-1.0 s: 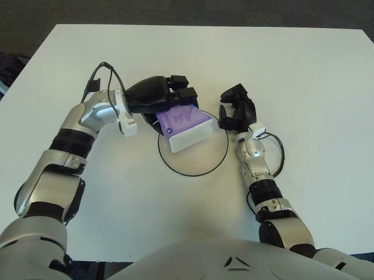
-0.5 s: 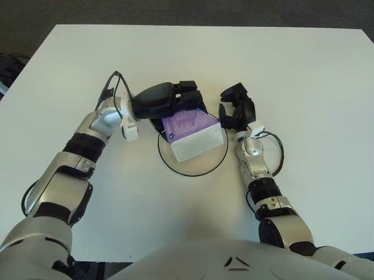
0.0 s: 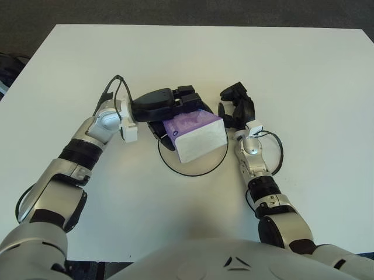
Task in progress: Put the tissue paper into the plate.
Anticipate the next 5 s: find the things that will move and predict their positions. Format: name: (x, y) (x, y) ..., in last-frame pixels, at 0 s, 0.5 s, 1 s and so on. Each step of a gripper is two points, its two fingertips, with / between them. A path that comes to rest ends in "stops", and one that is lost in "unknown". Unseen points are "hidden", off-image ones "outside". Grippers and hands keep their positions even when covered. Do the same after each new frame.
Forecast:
purple tissue pack: (195, 134) (198, 128) (203, 137) (195, 148) stops
left gripper: (174, 150)/(213, 114) (176, 143)/(216, 101) (176, 139)/(216, 93) (177, 138)/(216, 89) (174, 122)/(202, 68) (170, 107)/(189, 48) (165, 92)/(172, 31) (156, 75)/(151, 18) (154, 74)/(145, 23) (154, 86)/(145, 45) (151, 93)/(142, 60)

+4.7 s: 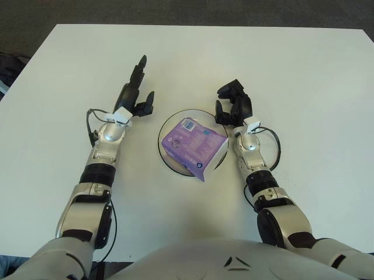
left gripper: (153, 91)/(145, 55) (149, 94)/(140, 62) (146, 97)/(136, 68) (144, 99)/(132, 72) (139, 97)/(126, 71) (137, 97)/(121, 71) (138, 99)/(123, 73) (140, 101)/(124, 74) (141, 101)/(125, 75) (141, 102)/(126, 75) (142, 106)/(127, 76)

